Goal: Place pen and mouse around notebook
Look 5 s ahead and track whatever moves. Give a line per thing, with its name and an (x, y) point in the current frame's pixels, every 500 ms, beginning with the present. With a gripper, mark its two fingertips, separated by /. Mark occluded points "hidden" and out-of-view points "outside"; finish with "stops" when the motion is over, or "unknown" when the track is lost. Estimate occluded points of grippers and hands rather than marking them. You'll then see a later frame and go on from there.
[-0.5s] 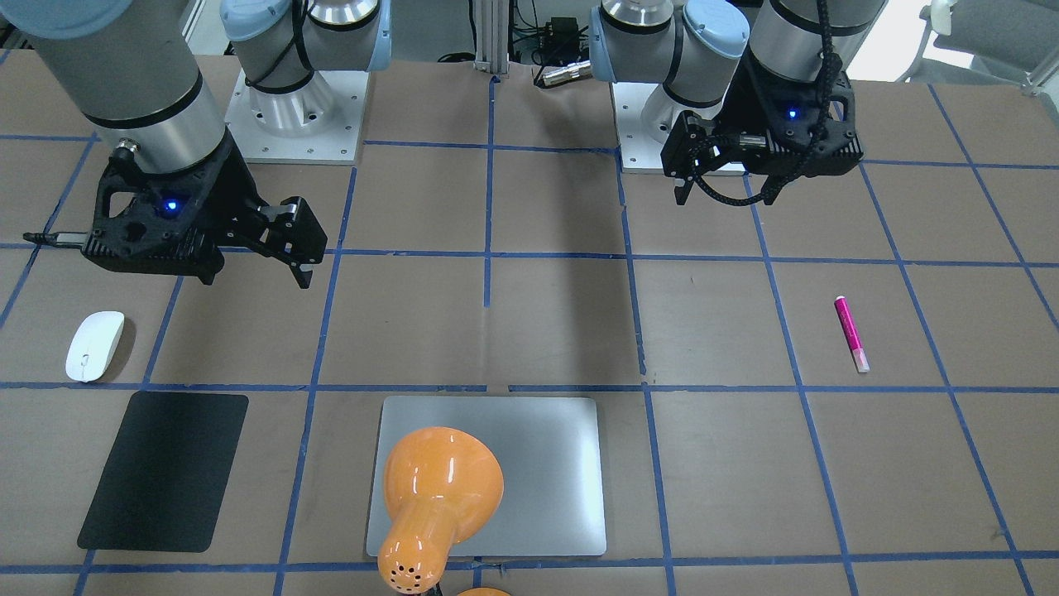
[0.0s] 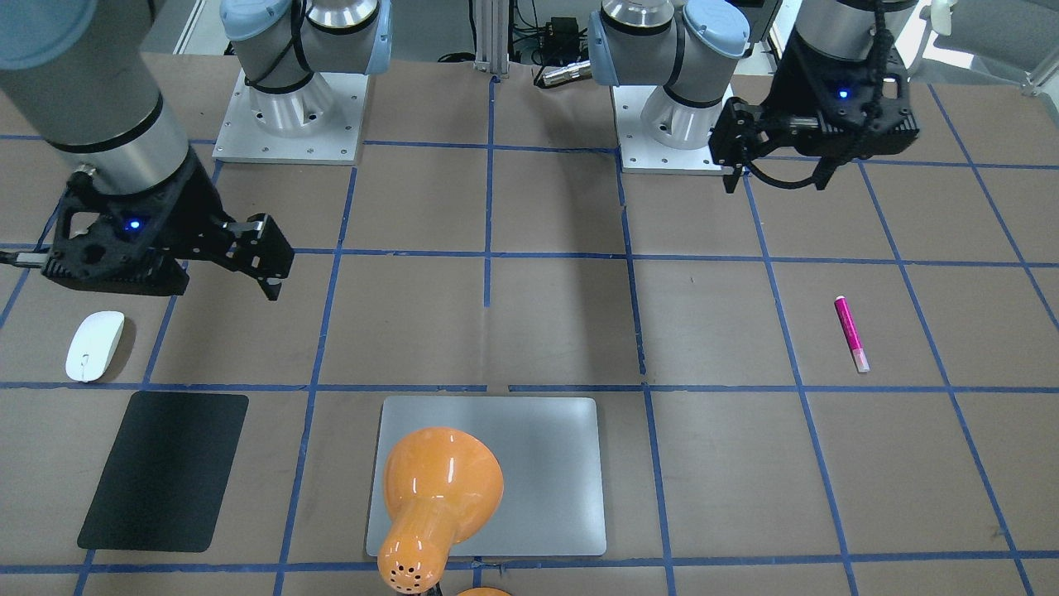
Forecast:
white computer mouse: (94, 344) (94, 344) (94, 344) (94, 344) (94, 344) (96, 344) (110, 373) (127, 415) (142, 447) (155, 469) (162, 482)
pink pen: (850, 333) (850, 333) (850, 333) (850, 333) (851, 333) (853, 333) (840, 332) (818, 330) (735, 327) (599, 324) (501, 326)
robot's left gripper: (809, 187)/(728, 189) (953, 226)/(881, 224) (912, 293)/(856, 290) (882, 321)/(832, 319) (865, 326)/(831, 326) (851, 328)/(841, 328) (861, 325)/(852, 325) (815, 322)/(806, 326) (681, 314)/(674, 321) (555, 304)/(552, 313) (490, 321)/(489, 330)
robot's right gripper: (275, 289)/(190, 284) (167, 330)/(90, 328) (113, 340)/(44, 338) (119, 330)/(54, 326) (128, 346)/(66, 344) (129, 349)/(75, 349) (116, 354)/(75, 353) (153, 423)/(109, 423) (189, 479)/(146, 479) (192, 482)/(131, 482) (205, 430)/(128, 433)

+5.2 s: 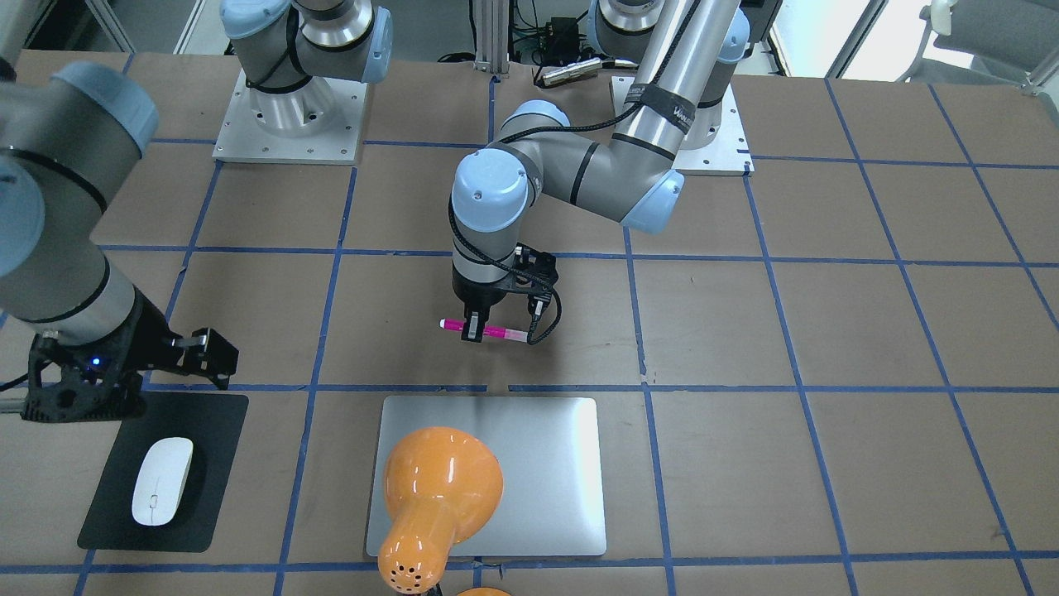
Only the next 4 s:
robot's left gripper: (477, 325)/(476, 334) (477, 324)/(475, 333) (481, 314)/(475, 346) (517, 288)/(481, 329) (622, 247)/(557, 260) (737, 222)/(662, 220) (751, 216)/(675, 215) stops
robot's right gripper: (222, 382)/(143, 386) (230, 266)/(145, 268) (319, 278)/(235, 282) (316, 244)/(230, 246) (302, 216)/(214, 218) (296, 205)/(208, 206) (300, 202)/(213, 203) stops

